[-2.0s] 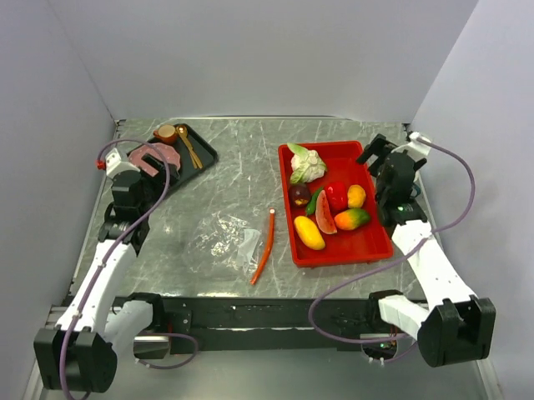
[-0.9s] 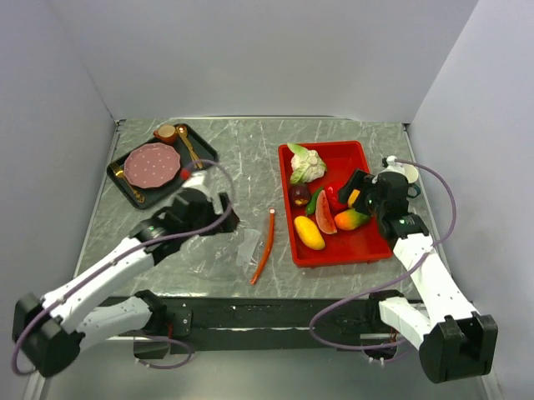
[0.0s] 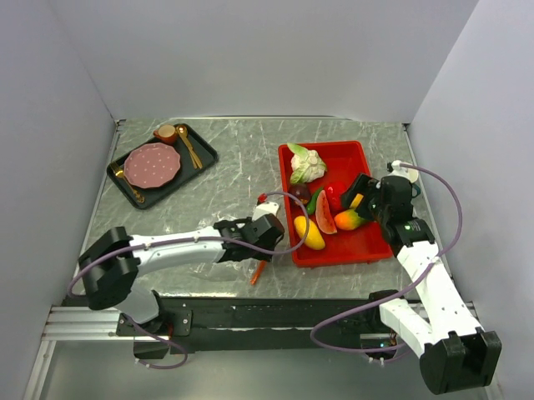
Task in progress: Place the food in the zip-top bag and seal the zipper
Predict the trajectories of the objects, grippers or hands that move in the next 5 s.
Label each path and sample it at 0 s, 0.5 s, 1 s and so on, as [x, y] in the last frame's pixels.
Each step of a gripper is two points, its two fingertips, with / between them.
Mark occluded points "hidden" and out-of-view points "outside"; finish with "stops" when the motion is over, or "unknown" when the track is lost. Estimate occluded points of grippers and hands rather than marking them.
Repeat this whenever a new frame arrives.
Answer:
clear zip-top bag with orange zipper: [229, 243] [229, 243] [227, 241] [226, 240] [225, 239] [224, 238] [224, 238] [222, 229] [219, 221] [220, 218] [223, 218]
robot's left gripper: [257, 247]/[269, 250] [260, 246]/[271, 249] [261, 243]/[265, 244] [260, 242]/[260, 242] [251, 233]/[272, 236] [248, 238]/[265, 241] [251, 239]/[256, 240] [250, 224]/[250, 224] [237, 203]/[237, 203] [246, 205]/[246, 205] [249, 206]/[249, 206]
robot's right gripper: [342, 196]/[366, 206] [344, 198]/[368, 209] [344, 199]/[368, 210] [344, 199]/[368, 210] [339, 198]/[363, 209] [339, 200]/[362, 210] [339, 200]/[362, 211] [333, 200]/[354, 209] [293, 215]/[293, 215] [261, 204]/[261, 204] [247, 205]/[247, 205]

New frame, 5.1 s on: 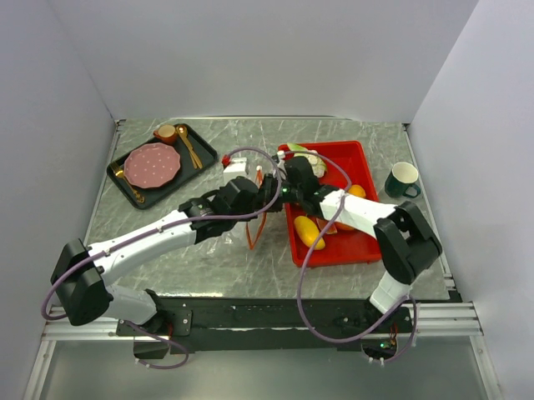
robot's left gripper: [250, 206]/[250, 206] [221, 188]/[221, 188] [221, 197]/[221, 197] [227, 200]/[227, 200] [230, 200]/[230, 200] [225, 195]/[225, 195] [229, 195]/[229, 195] [244, 200]/[244, 200] [248, 205]/[248, 205] stops
robot's right gripper: [244, 208]/[244, 208] [251, 218]/[251, 218] [248, 210]/[248, 210] [234, 191]/[234, 191] [229, 193]/[229, 193] [242, 201]/[242, 201] [252, 196]/[257, 197] [291, 182]/[313, 192] [320, 206]/[338, 213] [304, 170]/[328, 180] [302, 162]/[323, 172]

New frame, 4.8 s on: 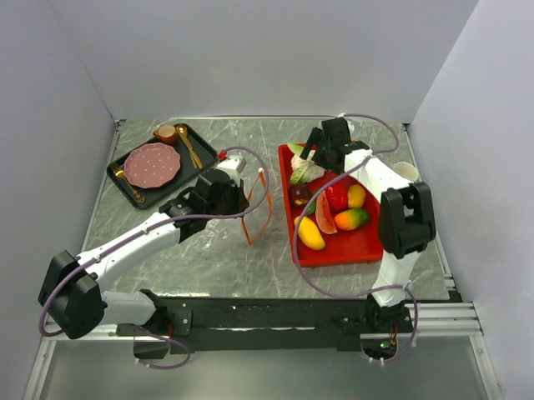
clear zip-top bag with orange zipper: [227, 213] [227, 213] [226, 212] [225, 212] [225, 211] [224, 211] [224, 210] [224, 209] [222, 206] [218, 202] [222, 202]
white cauliflower with green leaves: [307, 164] [302, 163] [300, 162] [306, 156] [303, 165] [282, 180] [269, 189] [264, 194] [260, 204] [249, 209] [248, 210]
robot's left gripper: [248, 204]/[248, 204] [247, 203]/[247, 203] [247, 203]/[247, 203] [245, 201]/[245, 201] [244, 199]/[244, 199] [245, 198]/[245, 198] [245, 196]/[245, 196] [245, 195]/[245, 195] [243, 191]/[243, 191] [248, 187]/[248, 187] [255, 189]/[255, 189]
robot's right gripper: [304, 158]/[326, 168] [305, 164]/[315, 169] [310, 166]/[313, 168] [319, 158]/[321, 159] [322, 165]/[325, 166] [291, 185]/[294, 186] [282, 191]/[284, 193] [274, 197]/[277, 198] [270, 207]/[273, 208] [258, 208]/[261, 208] [253, 203]/[255, 204]

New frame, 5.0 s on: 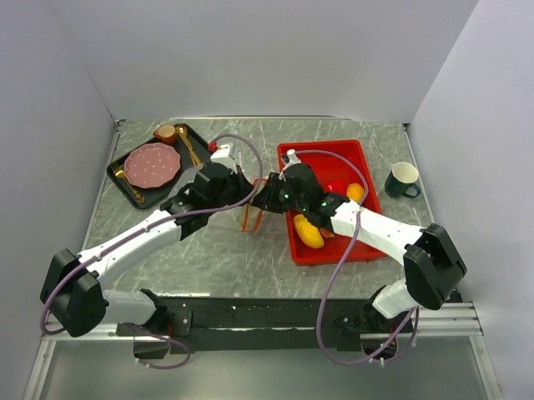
clear zip-top bag with orange zipper: [222, 202] [234, 207] [227, 211] [223, 213] [221, 213] [221, 213] [221, 213] [220, 213] [222, 212] [224, 193] [210, 183]
white cauliflower with green leaves: [248, 210] [259, 218] [247, 215] [239, 214] [235, 215] [234, 216] [234, 216] [234, 215] [236, 212] [233, 204] [207, 206]
robot's left gripper: [255, 189]/[255, 189] [253, 189]/[253, 189] [243, 191]/[243, 191] [233, 193]/[233, 193] [231, 196]/[231, 196] [231, 196]/[231, 196] [231, 196]/[231, 196] [231, 195]/[231, 195] [230, 194]/[230, 194] [218, 178]/[218, 178] [198, 166]/[198, 166]
robot's right gripper: [251, 202]/[255, 203] [250, 200]/[263, 202] [265, 206]/[274, 208] [258, 228]/[266, 230] [255, 221]/[263, 224] [252, 220]/[261, 223] [251, 214]/[257, 217] [250, 214]/[255, 216] [255, 213]/[255, 213] [252, 171]/[252, 171] [243, 167]/[243, 167]

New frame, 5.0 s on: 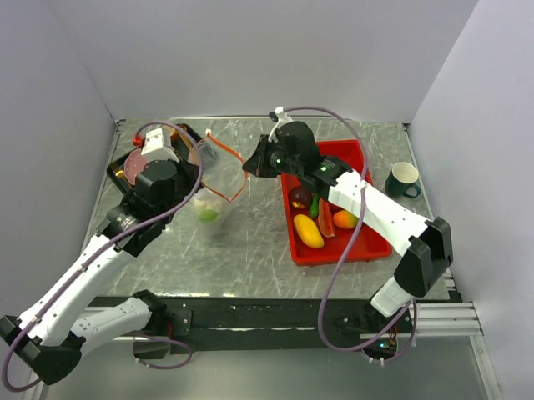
clear zip-top bag with orange zipper: [210, 183] [218, 203] [222, 208] stops
watermelon slice: [325, 216] [325, 216] [325, 216] [325, 216] [325, 216] [323, 216] [323, 207] [320, 193] [310, 191] [298, 190] [276, 186]
robot's left gripper: [198, 166]/[198, 166] [219, 183]/[219, 183] [226, 190]/[226, 190] [228, 185]/[228, 185] stops
robot's right gripper: [243, 167]/[243, 167] [250, 200]/[250, 200] [283, 190]/[299, 193] [319, 219]/[334, 222] [325, 217]/[338, 221] [325, 222]/[328, 223] [326, 212]/[327, 213] [321, 200]/[323, 200] [312, 198]/[314, 198] [305, 196]/[307, 196] [278, 193]/[280, 193]

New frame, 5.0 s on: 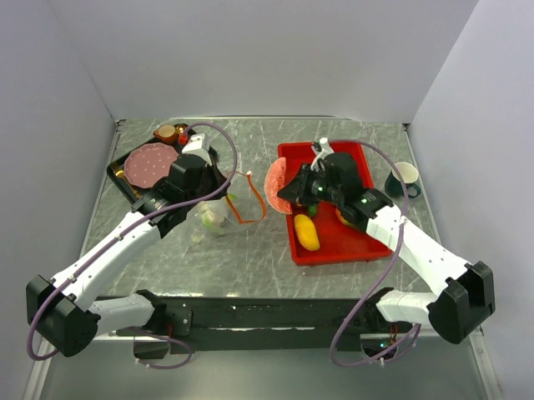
watermelon slice: [277, 186] [265, 192] [254, 195] [244, 200] [236, 213] [226, 220] [224, 222] [223, 224] [219, 228] stops
oblong yellow fruit: [307, 233] [307, 233] [307, 233] [307, 233] [307, 233] [307, 233] [307, 233] [307, 233] [306, 232] [304, 229] [305, 212]
robot's left gripper: [229, 182]/[229, 182] [229, 181]/[229, 181] [229, 182]/[229, 182] [231, 182]/[231, 182] [231, 180]/[231, 180] [221, 173]/[221, 173] [226, 182]/[226, 182] [215, 174]/[215, 174] [216, 173]/[216, 173] [224, 183]/[224, 183] [227, 177]/[227, 177]
robot's right gripper: [280, 193]/[281, 193] [267, 199]/[269, 200] [256, 203]/[258, 203] [247, 207]/[249, 207] [229, 209]/[239, 209] [258, 192]/[273, 193] [293, 215]/[313, 217] [299, 229]/[318, 232] [300, 230]/[319, 233] [296, 232]/[313, 234] [297, 206]/[313, 209]

